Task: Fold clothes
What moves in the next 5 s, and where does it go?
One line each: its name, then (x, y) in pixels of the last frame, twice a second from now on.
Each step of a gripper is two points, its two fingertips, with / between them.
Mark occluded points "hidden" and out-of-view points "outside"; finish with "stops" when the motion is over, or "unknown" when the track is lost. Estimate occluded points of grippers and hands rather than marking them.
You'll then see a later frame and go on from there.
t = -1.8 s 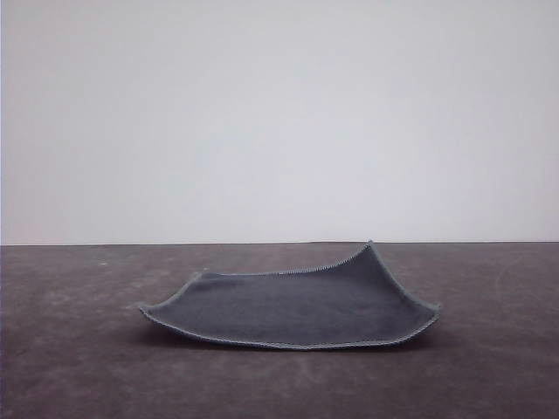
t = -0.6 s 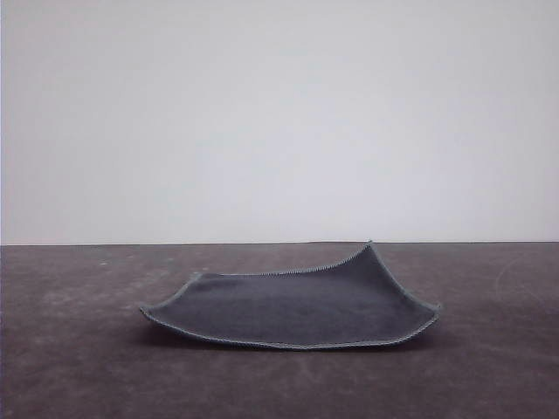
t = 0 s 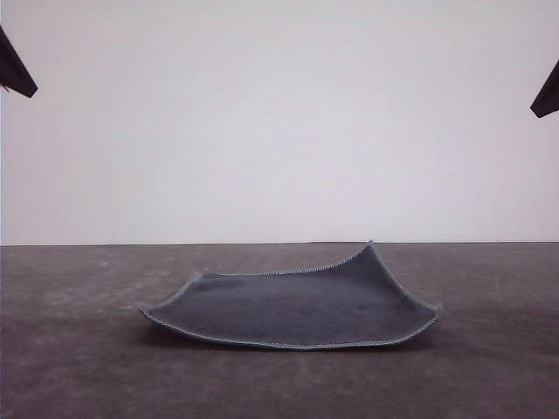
purple and grey cloth: (297, 307) (297, 307) (297, 307) (297, 307) (297, 307) (296, 306) (296, 306) (295, 306) (293, 306) (296, 297) (297, 287)
robot's left gripper: outside/(22, 93) outside/(48, 119) (110, 235)/(152, 197) (174, 272)/(209, 240) (218, 282)/(248, 251) (220, 281)/(249, 250) (218, 280)/(247, 251) (221, 274)/(223, 273) (217, 276)/(217, 276) (209, 260)/(210, 260) (210, 237)/(210, 237)
robot's right gripper: (535, 108)/outside (506, 147)/(546, 171) (426, 210)/(458, 239) (383, 225)/(411, 249) (382, 209)/(408, 230) (357, 228)/(378, 249) (350, 245)/(367, 260) (356, 270)/(358, 272) (358, 272)/(358, 272) (362, 246)/(362, 246) (346, 221)/(346, 221)

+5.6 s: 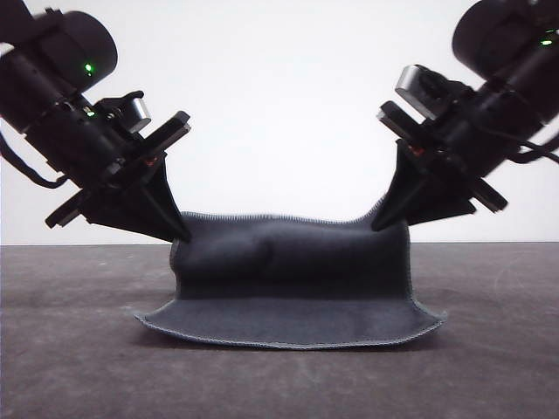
purple and grey cloth: (293, 278) (289, 299) (286, 317) (286, 317) (286, 317) (285, 316) (281, 316) (257, 313) (233, 309) (210, 306) (204, 305)
robot's left gripper: (187, 241)/(188, 241) (178, 230)/(180, 229) (112, 213)/(148, 192) (19, 159)/(57, 136) outside outside outside outside stops
robot's right gripper: (368, 228)/(368, 228) (386, 222)/(396, 230) (422, 181)/(447, 202) (484, 171)/(517, 198) (454, 240)/(487, 266) (415, 302)/(445, 326) (400, 329)/(400, 329) (318, 252)/(318, 252) (183, 231)/(183, 231) (149, 217)/(173, 247) (321, 113)/(343, 131)

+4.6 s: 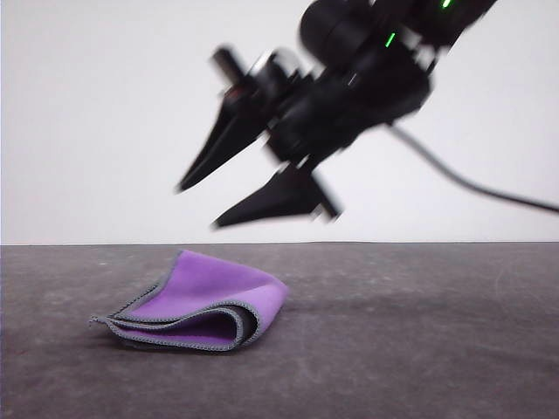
robot's right gripper: (175, 190)/(199, 219) (364, 93)/(386, 110) (532, 88)/(556, 99) outside outside outside outside outside outside outside outside

